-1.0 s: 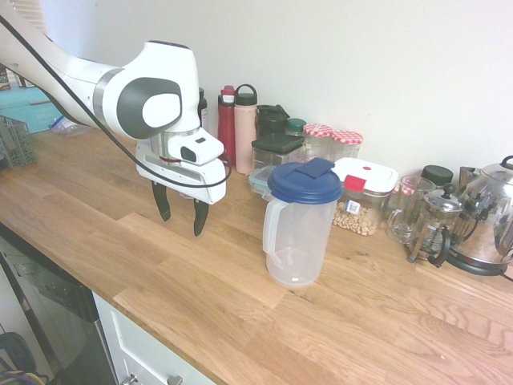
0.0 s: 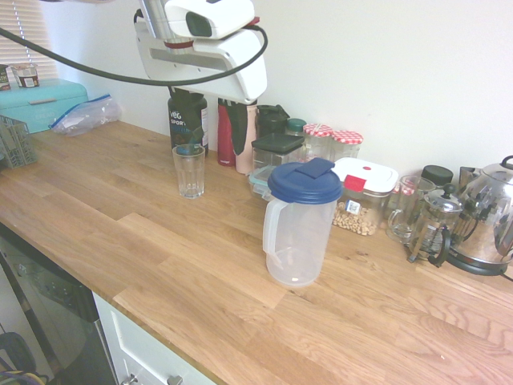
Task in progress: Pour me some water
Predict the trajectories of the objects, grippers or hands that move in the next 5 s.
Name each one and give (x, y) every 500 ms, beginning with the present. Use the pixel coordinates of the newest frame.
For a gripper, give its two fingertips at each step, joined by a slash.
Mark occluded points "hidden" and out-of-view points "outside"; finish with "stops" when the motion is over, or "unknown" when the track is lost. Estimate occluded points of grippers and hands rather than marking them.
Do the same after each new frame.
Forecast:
clear pitcher with blue lid: (301, 222) (301, 222) (301, 222) (302, 221) (304, 220) (305, 212) (279, 160) (237, 146) (215, 143) (212, 145) (214, 149)
gripper: (246, 149)/(209, 137) (275, 197)/(234, 182) (296, 215)/(256, 201) (306, 216)/(268, 203) (300, 216)/(276, 207) (292, 210)/(284, 208) (268, 149)/(263, 148) (222, 112)/(217, 113) (210, 108)/(206, 109) (205, 105)/(202, 106) (208, 109)/(205, 110)

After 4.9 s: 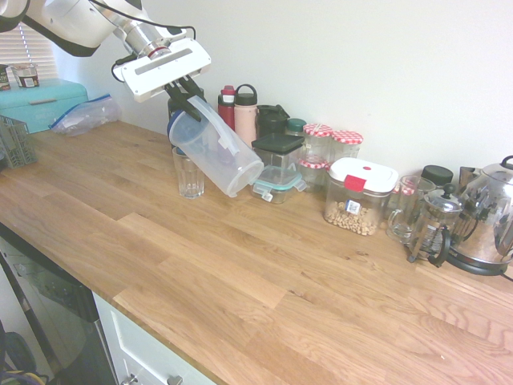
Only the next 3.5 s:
clear pitcher with blue lid: (214, 148) (215, 150) (221, 136) (227, 123) (253, 158) (288, 188) (300, 202) (300, 211)
gripper: (207, 108)/(204, 110) (208, 110)/(205, 112) (213, 84)/(209, 86) (227, 85)/(222, 86) (242, 130)/(238, 130) (281, 166)/(277, 165) (279, 195)/(276, 194) (283, 200)/(280, 198)

